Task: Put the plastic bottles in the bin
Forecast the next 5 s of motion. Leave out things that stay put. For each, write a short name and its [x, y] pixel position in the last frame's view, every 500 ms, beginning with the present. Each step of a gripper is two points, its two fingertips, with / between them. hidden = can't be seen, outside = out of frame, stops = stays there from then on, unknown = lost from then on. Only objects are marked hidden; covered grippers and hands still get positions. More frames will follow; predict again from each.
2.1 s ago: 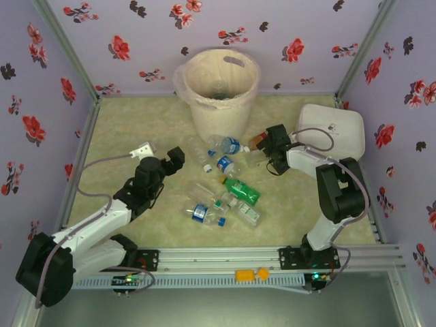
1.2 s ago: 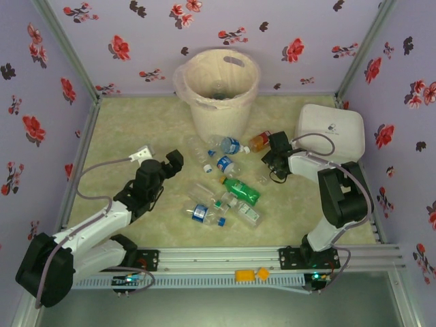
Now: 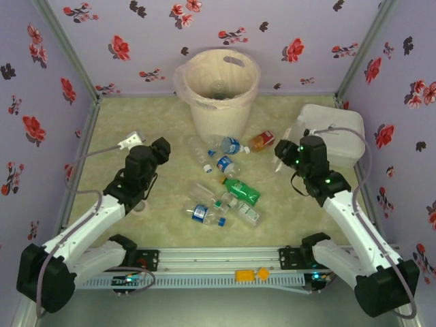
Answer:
clear bottle with cream label: [286, 147] [285, 91] [251, 54] [232, 50] [224, 68] [216, 86] [213, 93] stops
blue-label bottle with blue cap: [204, 215] [204, 215] [204, 215] [204, 215] [204, 215] [204, 215] [204, 214] [204, 215] [202, 218] [192, 210] [171, 166]
robot's left gripper: [154, 145]/[163, 139] [146, 160]/[165, 148] [155, 164]/[174, 155] [159, 169]/[178, 161] [160, 171]/[179, 163] [174, 175]/[194, 168] [180, 218]/[201, 206] [187, 227]/[201, 207] [189, 227]/[199, 208] [178, 214]/[183, 203] [149, 171]/[153, 160]
robot's right gripper: [281, 145]/[291, 151] [275, 93]/[286, 98] [250, 44]/[260, 49] [208, 64]/[219, 67] [208, 56]/[230, 60] [242, 92]/[267, 92] [259, 148]/[283, 151] [267, 155]/[291, 160] [272, 157]/[297, 163] [272, 158]/[296, 163] [264, 160]/[287, 165]

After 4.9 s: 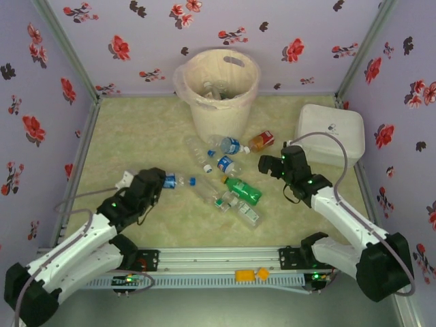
blue-label bottle with blue cap: [171, 181] [169, 107] [186, 102] [203, 97] [221, 93] hidden hidden hidden hidden hidden hidden
amber bottle with red label: [260, 142] [260, 142] [260, 142] [260, 142] [260, 142] [260, 142] [260, 143] [262, 146] [268, 156] [274, 162] [276, 127]
robot's left gripper: [157, 184]/[161, 173] [149, 104]/[157, 95] [183, 50]/[194, 45] [203, 58]/[217, 57] [195, 65]/[222, 67] [175, 112]/[200, 116] [171, 167]/[192, 162] [172, 162]/[192, 154] [181, 161]/[200, 154] [180, 155]/[199, 147] [172, 160]/[190, 151]
robot's right gripper: [265, 160]/[289, 165] [261, 158]/[284, 163] [260, 159]/[283, 165] [262, 161]/[284, 167] [266, 155]/[286, 166] [257, 136]/[273, 149] [254, 136]/[268, 151] [257, 140]/[269, 152] [263, 153]/[272, 161] [268, 160]/[278, 166] [268, 130]/[278, 134]

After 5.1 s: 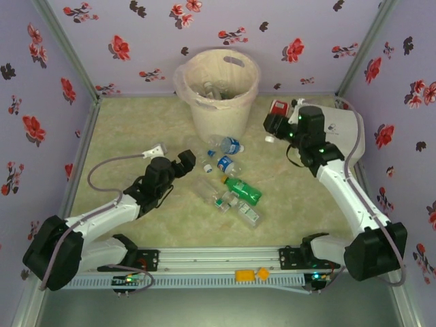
amber bottle with red label: [276, 120] [253, 80] [229, 70] hidden hidden hidden hidden hidden hidden hidden hidden
square clear bottle with white label: [244, 211] [244, 211] [244, 211] [244, 211] [244, 211] [244, 211] [244, 211] [243, 208] [239, 198] [233, 159] [221, 98]
green bottle with yellow cap: [243, 190] [243, 190] [243, 190] [243, 190] [243, 190] [243, 190] [243, 190] [244, 189] [251, 185] [250, 185] [248, 189]
clear bottle with white cap: [199, 153] [199, 153] [199, 153] [199, 153] [199, 153] [199, 153] [199, 153] [198, 154] [193, 157] stops
robot's left gripper: [171, 162]/[190, 152] [172, 163]/[190, 154] [169, 166]/[187, 157] [170, 166]/[188, 158] [173, 164]/[192, 158] [185, 167]/[205, 159] [186, 164]/[205, 156] [181, 163]/[200, 154] [164, 162]/[182, 151] [151, 168]/[168, 155] [141, 176]/[160, 165]
robot's right gripper: [268, 119]/[279, 122] [248, 73]/[258, 76] [218, 68]/[230, 70] [215, 64]/[236, 67] [229, 108]/[252, 107] [237, 172]/[258, 169] [238, 213]/[257, 208] [240, 219]/[255, 213] [238, 214]/[249, 209] [228, 171]/[239, 168] [205, 113]/[216, 110]

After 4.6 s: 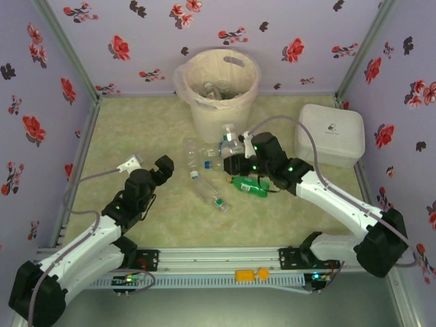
square clear bottle with white label: [232, 150] [219, 85] [224, 67] [221, 87] [220, 93] stops
clear bottle with green band: [211, 194] [211, 194] [211, 194] [211, 194] [211, 194] [211, 194] [211, 194] [208, 195] [193, 197] [161, 159] [185, 96]
green bottle with yellow cap: [249, 185] [248, 190] [246, 195] stops
robot's left gripper: [149, 170]/[166, 157] [140, 177]/[160, 167] [141, 176]/[163, 167] [145, 176]/[166, 167] [159, 169]/[182, 162] [186, 179]/[210, 174] [195, 194]/[216, 183] [191, 195]/[208, 183] [184, 191]/[195, 182] [148, 150]/[160, 142] [176, 76]/[191, 73]
robot's right gripper: [225, 163]/[236, 160] [205, 99]/[216, 96] [218, 70]/[229, 71] [210, 72]/[232, 75] [233, 81]/[257, 82] [262, 139]/[288, 140] [266, 166]/[289, 170] [264, 163]/[287, 168] [257, 162]/[280, 165] [251, 158]/[272, 162] [246, 160]/[266, 163]

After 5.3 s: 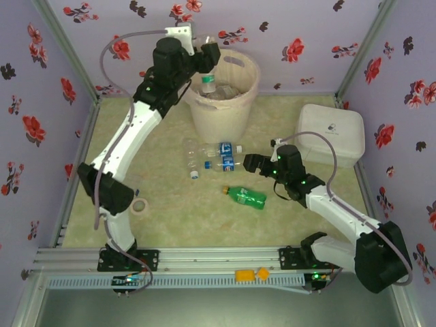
clear bottle with green band: [207, 65] [207, 77] [208, 89] stops
green bottle with yellow cap: [246, 197] [246, 197] [246, 197] [246, 197] [246, 198] [246, 198] [248, 185] [251, 167] [246, 107] [234, 66] [220, 70]
robot's left gripper: [199, 46]/[214, 45] [212, 51]/[226, 52] [195, 53]/[220, 51] [177, 86]/[202, 88] [160, 149]/[182, 144] [163, 169]/[179, 157] [167, 168]/[183, 156] [165, 159]/[182, 148] [158, 168]/[175, 157] [160, 169]/[177, 158] [154, 174]/[171, 164]
robot's right gripper: [247, 158]/[267, 161] [248, 161]/[268, 164] [247, 165]/[268, 167] [232, 184]/[253, 179] [236, 202]/[257, 191] [237, 204]/[253, 195] [240, 202]/[251, 195] [241, 168]/[254, 164] [238, 106]/[251, 104] [222, 59]/[236, 58] [205, 64]/[220, 64]

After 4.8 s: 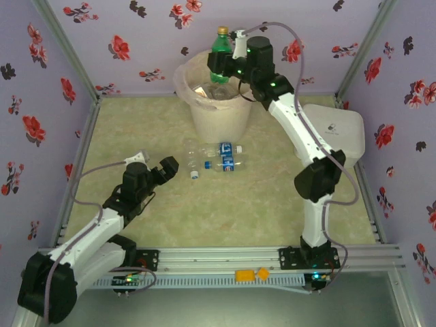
green bottle with yellow cap: [221, 57] [219, 90] stops
clear bottle with white cap: [191, 158] [191, 158] [191, 158] [191, 158] [190, 158] [186, 158] [183, 153] [180, 122] [177, 91] [221, 60] hidden
robot's left gripper: [157, 170]/[174, 160] [153, 178]/[170, 167] [157, 164]/[177, 156] [176, 153]/[198, 148] [180, 157]/[200, 154] [179, 161]/[194, 159] [177, 161]/[190, 158] [167, 135]/[180, 131] [173, 88]/[186, 85] [218, 57]/[231, 56] [226, 69]/[248, 70]
robot's right gripper: [210, 56]/[223, 56] [204, 64]/[226, 62] [225, 87]/[249, 83] [244, 150]/[267, 148] [242, 161]/[263, 162] [244, 160]/[265, 162] [243, 160]/[264, 163] [238, 161]/[258, 164] [233, 160]/[252, 162] [233, 157]/[252, 160] [236, 160]/[255, 161]

